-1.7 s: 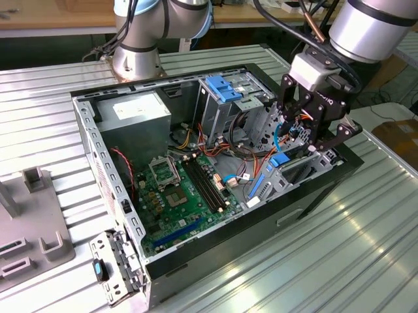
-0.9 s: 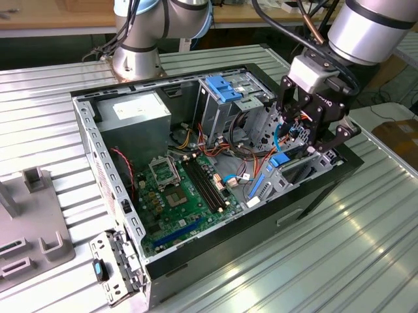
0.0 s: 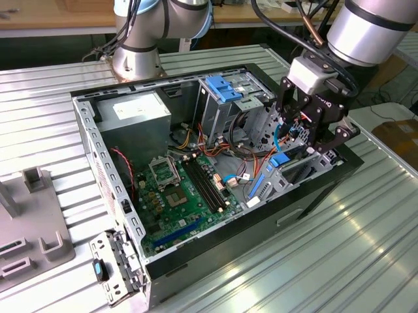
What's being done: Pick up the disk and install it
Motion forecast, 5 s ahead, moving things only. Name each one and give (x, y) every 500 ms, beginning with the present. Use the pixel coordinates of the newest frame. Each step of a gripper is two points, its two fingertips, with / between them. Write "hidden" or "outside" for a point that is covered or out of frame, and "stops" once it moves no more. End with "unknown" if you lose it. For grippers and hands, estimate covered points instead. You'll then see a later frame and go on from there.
gripper: (281, 135)/(301, 156) (283, 134)/(304, 155) (286, 132)/(308, 152) (287, 128)/(308, 148) (286, 126)/(307, 145) (284, 124)/(305, 142) (283, 123)/(302, 140) (285, 125)/(299, 138) (286, 125)/(299, 137) (287, 125)/(300, 137) (290, 128)/(304, 141)

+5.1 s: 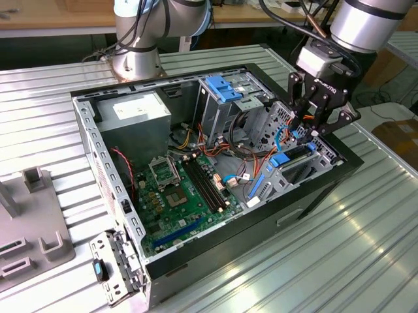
gripper: (291, 129)/(304, 142) (290, 128)/(304, 141) (288, 127)/(301, 139) (290, 129)/(298, 136) (293, 132)/(297, 136) (294, 137)/(299, 141) (294, 139)/(299, 144) (294, 142)/(298, 146) (293, 144)/(298, 148) stops

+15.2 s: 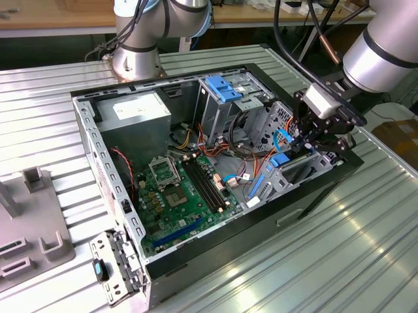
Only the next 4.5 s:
gripper: (292, 146)/(297, 151) (292, 146)/(297, 151) (292, 146)/(297, 151) (290, 146)/(298, 153) (289, 146)/(299, 155) (288, 145)/(300, 157) (289, 141)/(301, 154) (290, 136)/(302, 149) (291, 131)/(304, 145) (292, 127)/(305, 141)

